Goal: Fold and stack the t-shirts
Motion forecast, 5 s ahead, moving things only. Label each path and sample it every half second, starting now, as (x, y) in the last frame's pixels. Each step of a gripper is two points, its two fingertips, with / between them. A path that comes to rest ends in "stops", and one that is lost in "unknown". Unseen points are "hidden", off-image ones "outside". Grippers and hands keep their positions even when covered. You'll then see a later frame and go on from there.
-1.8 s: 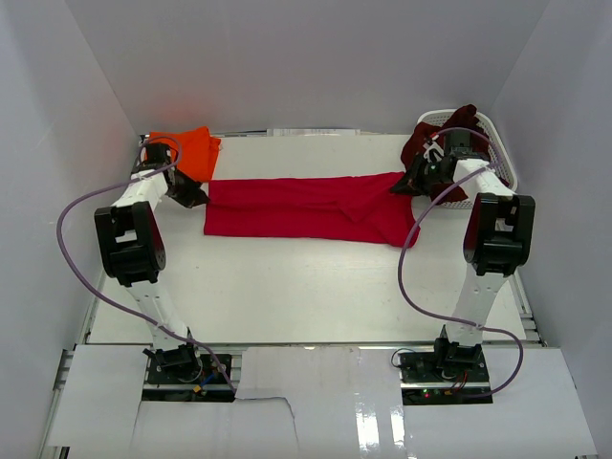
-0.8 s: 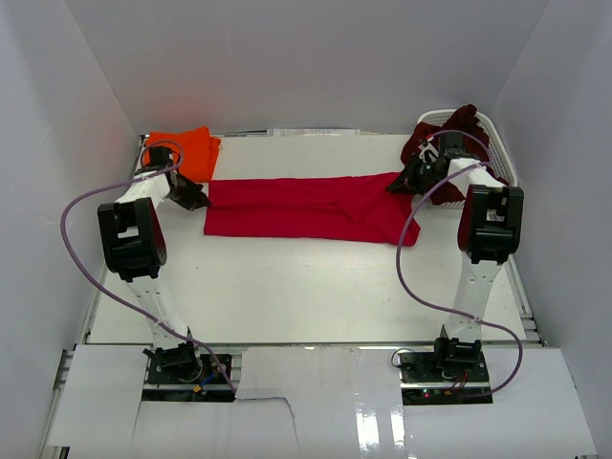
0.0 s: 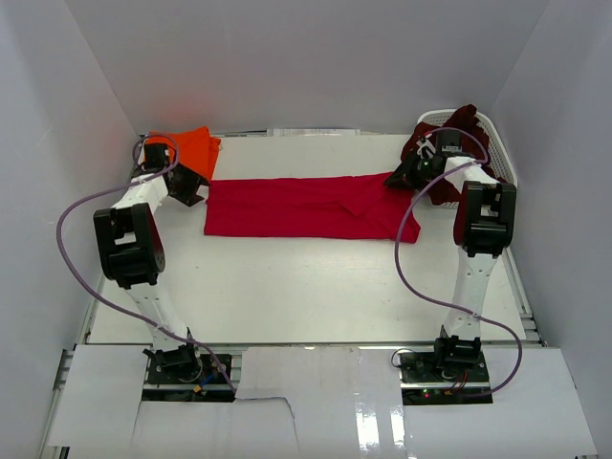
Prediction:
robot's left gripper: (203, 197)/(209, 184) (218, 176)/(230, 164) (273, 197)/(283, 192) (307, 204)/(307, 204) (314, 217)/(314, 217) (313, 221)/(313, 221) (313, 223)/(313, 223) (315, 226)/(315, 226) (316, 229)/(316, 229) (308, 234)/(308, 234) (268, 216)/(268, 216)
robot's right gripper: (384, 183)/(386, 185) (379, 178)/(391, 189) (369, 186)/(384, 193) (351, 213)/(366, 218) (344, 214)/(358, 220) (344, 206)/(354, 210) (337, 189)/(347, 194) (331, 174)/(341, 179) (337, 169)/(349, 171) (362, 180)/(379, 181) (389, 219)/(408, 222)

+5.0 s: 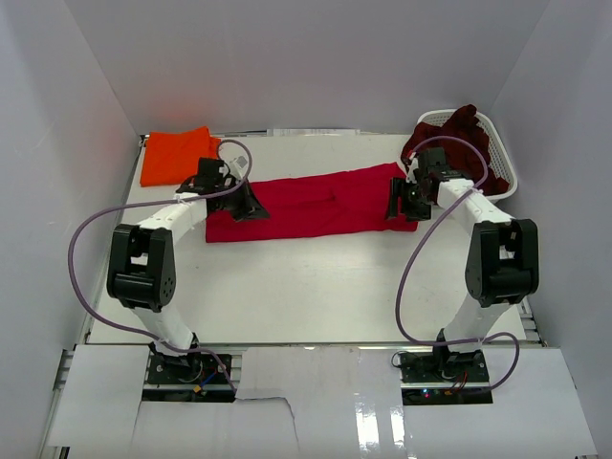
robot's left gripper: (270, 216)/(270, 216) (260, 222)/(260, 222) (257, 223)/(257, 223) (254, 224)/(254, 224) (254, 227)/(254, 227) (253, 227)/(253, 227) (247, 221)/(248, 221) (229, 186)/(247, 181) (228, 196)/(248, 189) (228, 198)/(248, 192) (224, 207)/(245, 200)
robot's right gripper: (387, 218)/(406, 220) (401, 223)/(418, 226) (402, 228)/(414, 231) (409, 228)/(409, 228) (413, 226)/(423, 228) (419, 228)/(430, 230) (405, 210)/(429, 214) (365, 208)/(388, 212) (363, 212)/(388, 217) (362, 212)/(386, 216) (361, 206)/(386, 209)

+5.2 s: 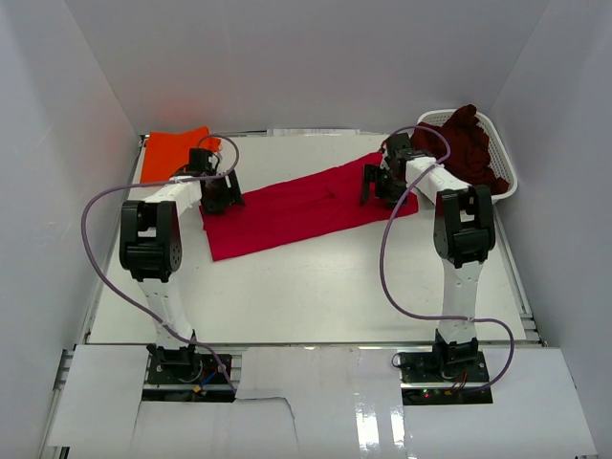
crimson red t-shirt: (312, 206) (308, 209) (306, 213) (307, 224) (310, 235) (313, 240) (316, 244) stops
robot's left gripper: (223, 213)/(243, 206) (227, 233)/(248, 225) (244, 251)/(265, 244) (252, 277)/(274, 269) (272, 304)/(295, 298) (299, 322)/(323, 317) (310, 331)/(335, 327) (300, 325)/(327, 321) (279, 253)/(305, 244) (268, 237)/(293, 232) (283, 214)/(302, 209)
robot's right gripper: (362, 204)/(386, 208) (357, 195)/(379, 200) (351, 182)/(371, 188) (349, 174)/(369, 181) (342, 166)/(357, 174) (333, 161)/(346, 170) (325, 160)/(337, 170) (330, 157)/(342, 166) (332, 153)/(343, 162) (340, 147)/(352, 155) (332, 186)/(345, 193)

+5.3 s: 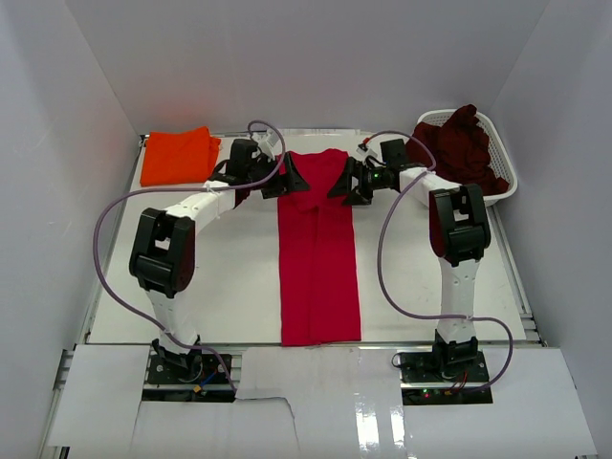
crimson red t-shirt: (316, 245) (316, 244) (316, 242) (314, 232) (313, 224) stops
robot's left gripper: (290, 192)/(309, 188) (291, 209)/(309, 205) (290, 202)/(308, 198) (285, 191)/(303, 186) (288, 181)/(305, 176) (273, 172)/(294, 167) (259, 238)/(279, 231) (265, 292)/(284, 287) (267, 302)/(286, 295) stops
robot's right gripper: (327, 196)/(341, 203) (322, 203)/(336, 210) (320, 199)/(332, 206) (321, 189)/(333, 197) (323, 181)/(334, 189) (334, 167)/(348, 173) (347, 254)/(364, 257) (348, 305)/(365, 308) (336, 304)/(350, 308) (335, 307)/(345, 310) (343, 312)/(343, 312)

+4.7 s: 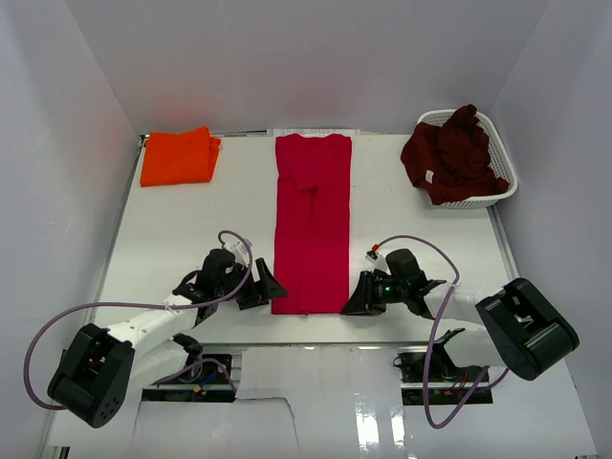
crimson red t-shirt: (313, 224) (313, 224) (313, 224) (313, 224) (312, 225) (312, 226) (312, 224) (312, 216) (312, 207) (312, 201) (312, 198)
robot's left gripper: (268, 301)/(287, 294) (270, 300)/(287, 294) (272, 300)/(286, 295) (273, 305)/(278, 303) (275, 305)/(275, 305) (272, 307)/(272, 307) (273, 305)/(273, 305) (277, 283)/(277, 283) (270, 259)/(270, 259) (272, 231)/(272, 231) (278, 211)/(278, 211)
robot's right gripper: (341, 311)/(344, 311) (343, 312)/(343, 312) (344, 312)/(344, 312) (344, 312)/(344, 312) (345, 312)/(345, 312) (347, 312)/(347, 312) (346, 306)/(346, 306) (342, 293)/(342, 293) (342, 267)/(342, 267) (340, 250)/(340, 250) (342, 233)/(342, 233)

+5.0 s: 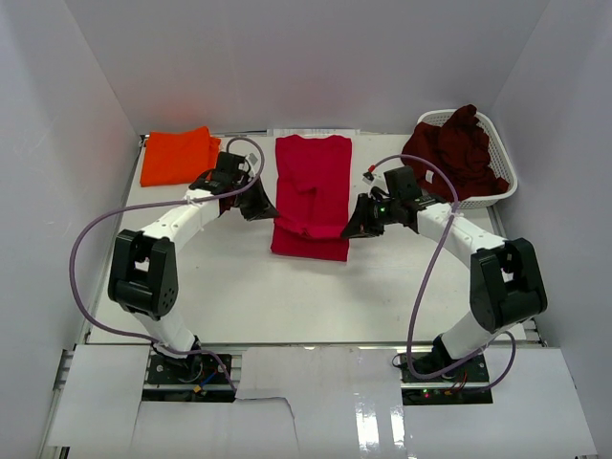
robot's left gripper: (278, 214)/(278, 214) (281, 206)/(281, 206) (278, 202)/(278, 202) (278, 194)/(278, 194) (280, 193)/(280, 193) (281, 192)/(283, 191) (280, 192)/(283, 190) (269, 185)/(279, 179) (277, 176)/(284, 173) (296, 223)/(296, 223) (306, 230)/(306, 230)
robot's right gripper: (342, 235)/(342, 235) (342, 222)/(342, 222) (341, 215)/(341, 215) (341, 209)/(341, 209) (341, 205)/(341, 205) (342, 203)/(342, 203) (343, 199)/(343, 199) (341, 185)/(349, 189) (336, 178)/(343, 182) (309, 199)/(309, 199) (302, 203)/(302, 203)

